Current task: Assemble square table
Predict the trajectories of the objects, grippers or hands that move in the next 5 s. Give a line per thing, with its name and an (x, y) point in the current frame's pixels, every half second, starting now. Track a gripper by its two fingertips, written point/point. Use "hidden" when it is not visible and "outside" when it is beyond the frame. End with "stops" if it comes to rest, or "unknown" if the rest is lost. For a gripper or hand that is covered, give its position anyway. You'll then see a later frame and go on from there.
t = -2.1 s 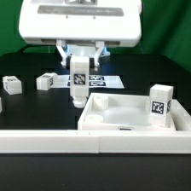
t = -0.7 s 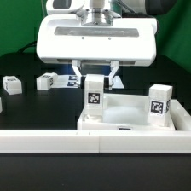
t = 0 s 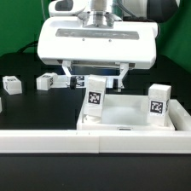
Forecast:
white table leg with tags: (95, 98) (95, 98) (95, 98) (97, 98) (96, 98) (98, 99) (101, 101) stops
white square tabletop: (126, 116) (126, 116) (126, 116) (127, 116) (127, 116) (131, 116) (140, 118) stops
white table leg with tags: (159, 106) (159, 106) (159, 106) (160, 105) (160, 105) (164, 105) (173, 107) stops
gripper: (76, 87)/(111, 90) (74, 87)/(113, 90) (83, 89)/(122, 88) (81, 96)/(119, 93) (81, 93)/(112, 91) (90, 93)/(105, 93) (94, 97)/(100, 99) (95, 97)/(99, 99) (95, 97)/(99, 99) (94, 95)/(107, 100) (85, 95)/(120, 97)

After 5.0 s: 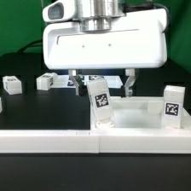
white table leg with tags: (101, 101) (101, 101) (106, 101) (106, 102) (106, 103) stops
gripper: (85, 95)/(120, 97) (82, 96)/(121, 96) (94, 96)/(118, 96) (97, 96)/(113, 98) (98, 96)/(105, 101) (99, 96)/(100, 102) (99, 90)/(124, 98) (94, 93)/(133, 96) (89, 96)/(127, 97) (99, 96)/(116, 98) (104, 95)/(113, 99)

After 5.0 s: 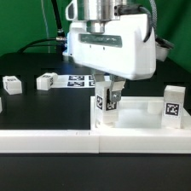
gripper: (104, 95)/(113, 99) (108, 94)/(111, 101) (88, 91)/(116, 97) (86, 92)/(124, 96) (88, 94)/(120, 95) (96, 94)/(113, 95) (105, 94)/(114, 97) (113, 94)/(112, 98) (105, 95)/(127, 103) (94, 95)/(128, 100) (88, 96)/(125, 98)

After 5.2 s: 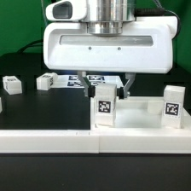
gripper: (93, 96)/(120, 98) (100, 96)/(114, 99) (107, 96)/(108, 100) (110, 95)/(105, 102) (101, 97)/(119, 103) (82, 100)/(119, 102) (93, 100)/(108, 102) (95, 99)/(102, 103) (106, 97)/(99, 103) (110, 95)/(110, 106) (107, 96)/(126, 105)

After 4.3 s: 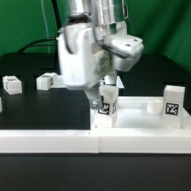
gripper: (109, 96)/(99, 105) (110, 95)/(124, 106) (96, 98)/(129, 104) (93, 98)/(130, 102) (103, 99)/(117, 102) (105, 98)/(113, 103) (112, 99)/(108, 105) (114, 97)/(105, 108) (138, 76)/(132, 85) (143, 74)/(138, 83) (150, 71)/(147, 78)

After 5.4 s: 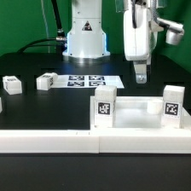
white table leg with tags: (105, 108) (105, 108) (105, 108) (105, 108) (105, 108) (106, 108) (106, 108) (108, 107) (112, 106) (120, 99) (127, 92)
white square tabletop: (140, 118) (140, 118) (140, 118) (140, 118) (140, 118) (139, 118) (139, 118) (132, 116) (119, 113) (102, 107) (99, 103)
white table leg with tags: (173, 107) (173, 107) (173, 107) (173, 107) (173, 108) (173, 107) (173, 107) (168, 103) (159, 95) (139, 83) (124, 77)
gripper: (146, 74)/(143, 81) (133, 79)/(137, 86) (125, 82)/(134, 89) (123, 91)/(132, 100) (123, 101)/(129, 108) (124, 104)/(125, 105) (124, 104)/(125, 105) (112, 100)/(113, 101) (91, 99)/(92, 99) (70, 98)/(73, 98) (60, 99)/(63, 99)

